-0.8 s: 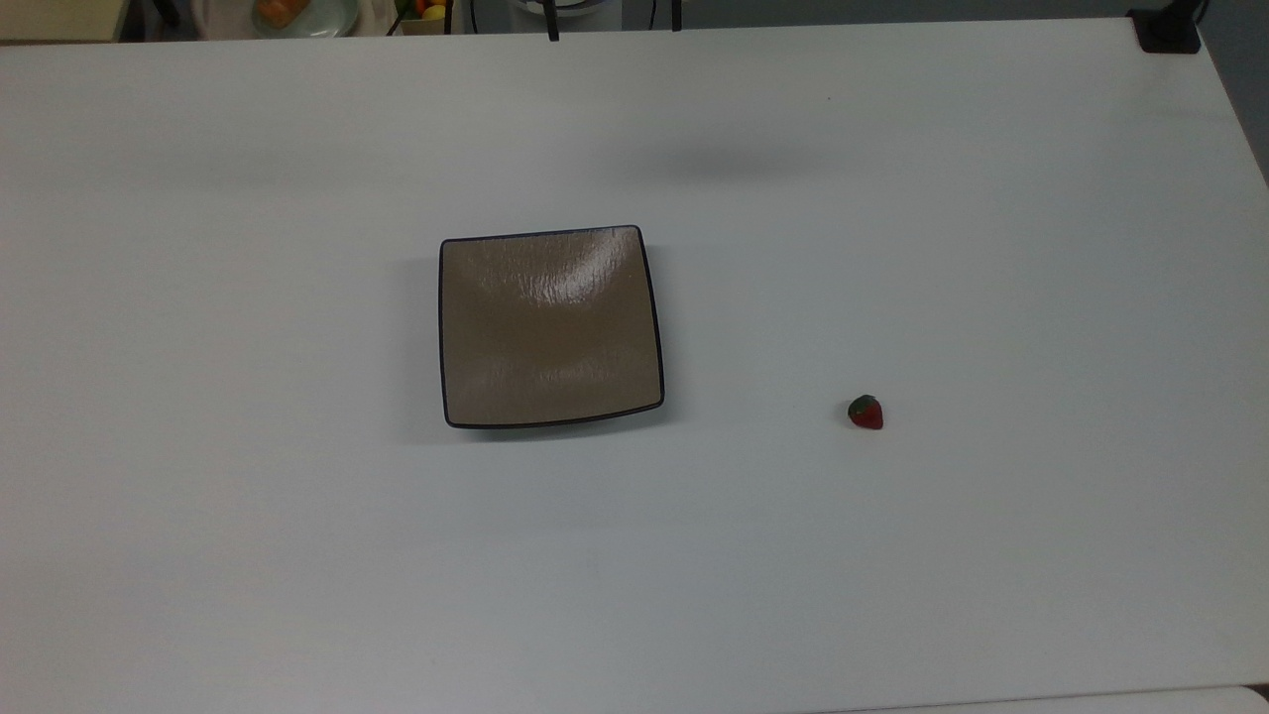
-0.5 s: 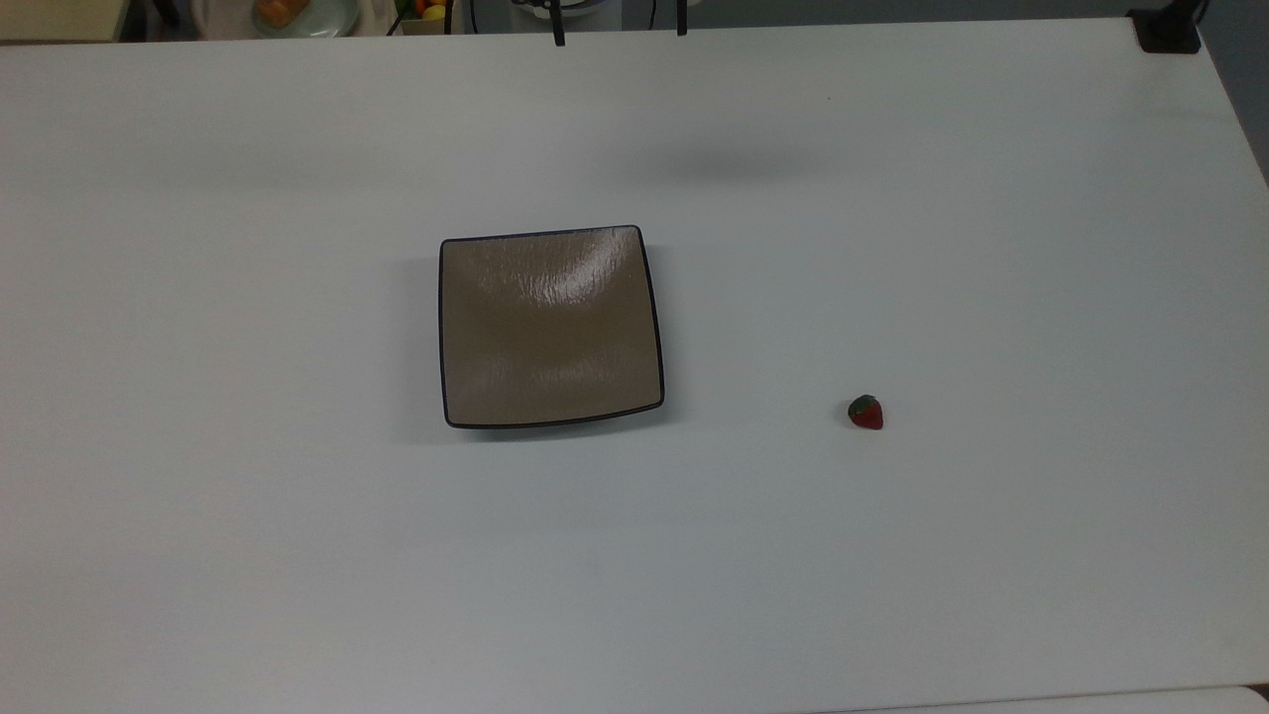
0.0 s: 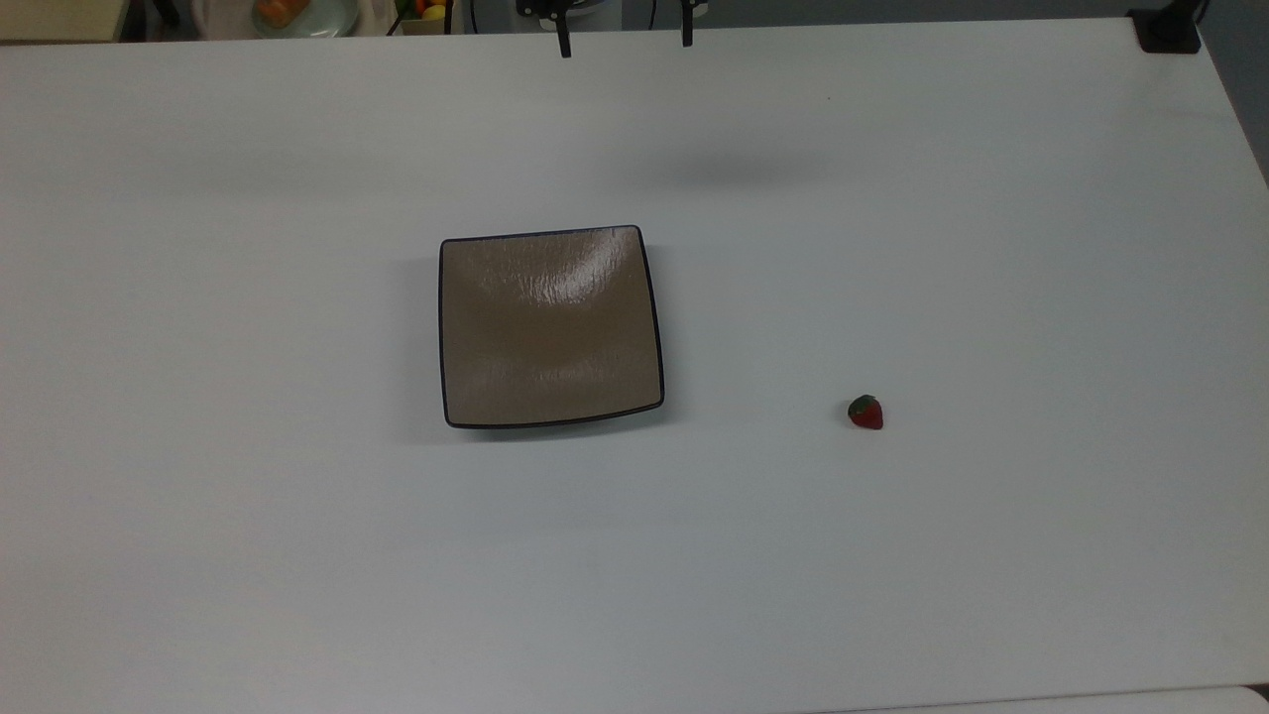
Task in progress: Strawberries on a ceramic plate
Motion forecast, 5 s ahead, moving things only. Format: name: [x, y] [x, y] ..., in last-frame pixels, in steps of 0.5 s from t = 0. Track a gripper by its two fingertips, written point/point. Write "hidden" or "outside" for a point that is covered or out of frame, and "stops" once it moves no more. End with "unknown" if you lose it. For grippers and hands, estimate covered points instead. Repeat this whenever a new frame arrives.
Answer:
red strawberry: [866, 413] [866, 413] [866, 413] [866, 413] [866, 413] [866, 413] [866, 413] [866, 413] [863, 414] [859, 393] [842, 347]
gripper: [571, 49]/[681, 40] [623, 129]/[729, 115] [666, 201]/[769, 183] [730, 260]/[828, 242] [773, 334]/[867, 316] [789, 372]/[877, 352] [807, 400]/[893, 379] [818, 419]/[902, 397] [834, 430]/[889, 413] [851, 431]/[879, 422] [836, 368]/[867, 360]

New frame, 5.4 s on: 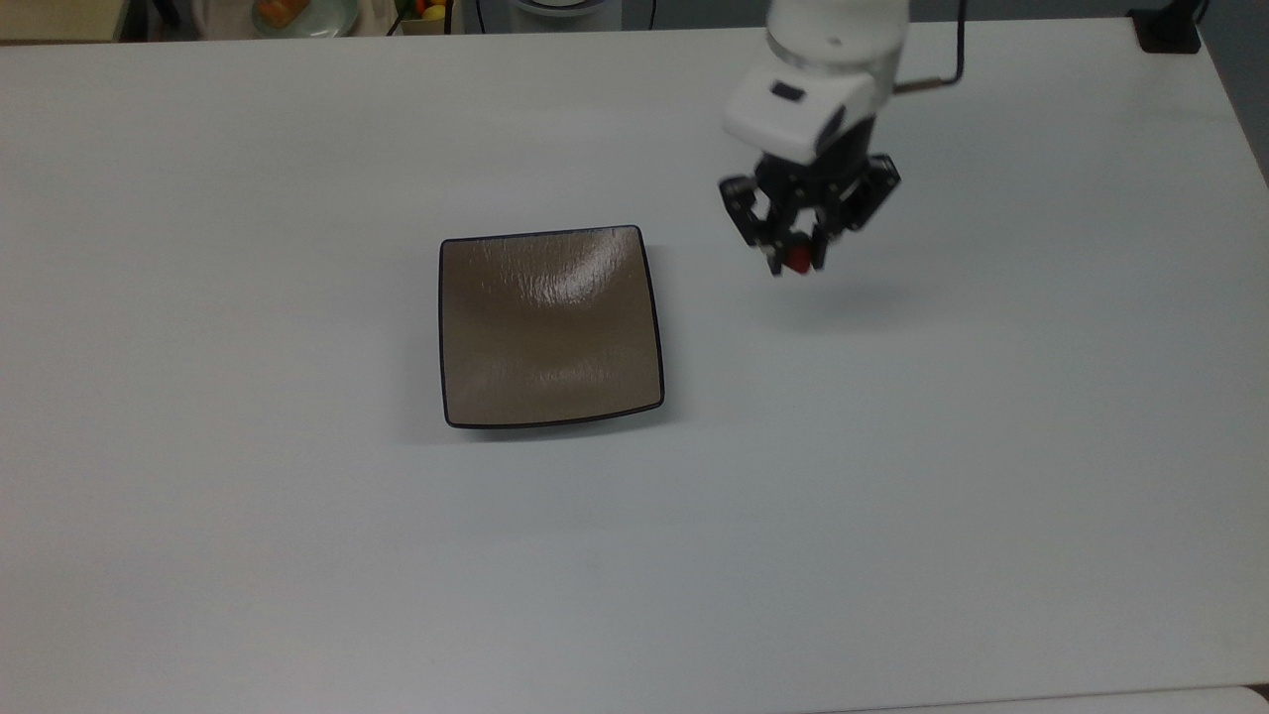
red strawberry: [795, 254] [726, 168] [647, 132] [584, 170] [556, 241] [554, 294] [564, 337] [559, 318] [554, 299] stops
gripper: [777, 265]/[811, 260] [710, 176]/[747, 169] [625, 147]/[663, 142] [546, 173]/[584, 170] [539, 257]/[574, 254] [534, 309]/[571, 306] [541, 343]/[577, 340] [528, 343]/[605, 336] [514, 302]/[607, 294] [492, 175]/[596, 168] [496, 69]/[603, 60]

